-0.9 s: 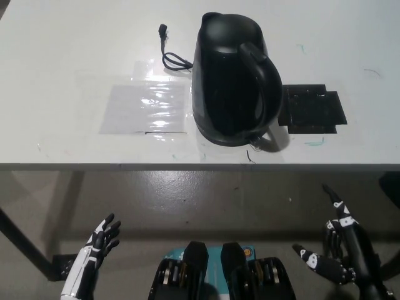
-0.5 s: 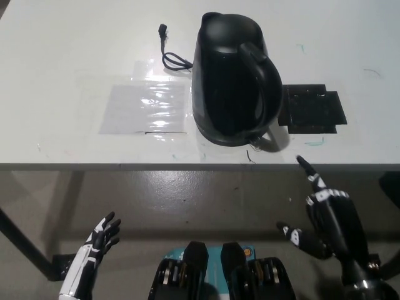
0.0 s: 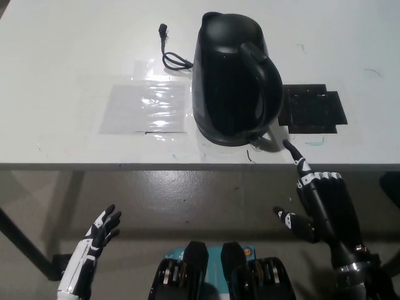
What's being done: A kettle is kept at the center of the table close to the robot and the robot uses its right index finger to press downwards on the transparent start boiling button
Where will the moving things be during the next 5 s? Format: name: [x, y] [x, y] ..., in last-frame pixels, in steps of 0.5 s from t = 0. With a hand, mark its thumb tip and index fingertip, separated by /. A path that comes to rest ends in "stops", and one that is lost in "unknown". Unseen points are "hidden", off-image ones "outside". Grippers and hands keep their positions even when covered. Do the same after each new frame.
left robot hand: [102, 227]/[113, 206] [104, 226]/[115, 204] [105, 225]/[117, 204] [106, 223]/[117, 202] [107, 220]/[118, 198] [106, 217]/[118, 196] [106, 217]/[118, 195] [106, 216]/[118, 194] [106, 215]/[118, 193] stops
right robot hand: [275, 209]/[285, 142] [274, 211]/[279, 145] [269, 204]/[272, 138] [263, 200]/[263, 134] [261, 201]/[259, 137] [262, 197]/[261, 135] [261, 197]/[259, 136] [259, 204]/[254, 140] [260, 199]/[253, 139] [261, 197]/[256, 138] [261, 195]/[260, 135]

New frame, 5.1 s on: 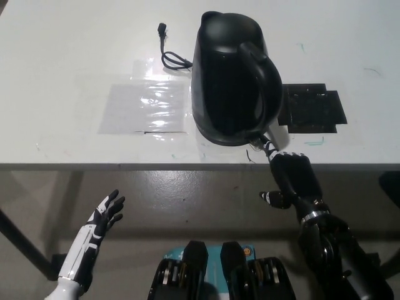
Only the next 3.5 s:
left robot hand: [105, 213]/[117, 191] [104, 211]/[116, 188] [104, 208]/[116, 185] [104, 208]/[116, 184] [104, 208]/[116, 184] [103, 218]/[117, 194] [105, 234]/[119, 211] [109, 247]/[121, 223]
right robot hand: [261, 194]/[260, 135] [258, 194]/[257, 136] [261, 198]/[260, 138] [273, 208]/[271, 144] [286, 231]/[291, 157] [301, 262]/[324, 190] [304, 269]/[340, 205] [299, 267]/[340, 207]

